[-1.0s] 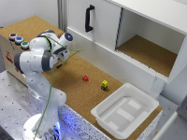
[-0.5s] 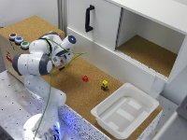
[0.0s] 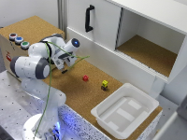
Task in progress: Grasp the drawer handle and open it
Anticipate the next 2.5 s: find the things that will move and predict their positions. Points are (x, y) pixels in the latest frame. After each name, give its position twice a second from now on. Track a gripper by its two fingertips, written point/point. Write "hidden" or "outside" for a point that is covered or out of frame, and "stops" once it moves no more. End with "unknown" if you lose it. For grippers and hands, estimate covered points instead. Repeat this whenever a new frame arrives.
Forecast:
wooden drawer with black handle: (48, 56) (50, 58) (51, 59) stops
gripper: (63, 59)/(62, 57) (67, 62)/(66, 60) (69, 63)/(67, 60) (70, 63)/(69, 61) (75, 64)/(70, 56) (76, 60)/(69, 52)

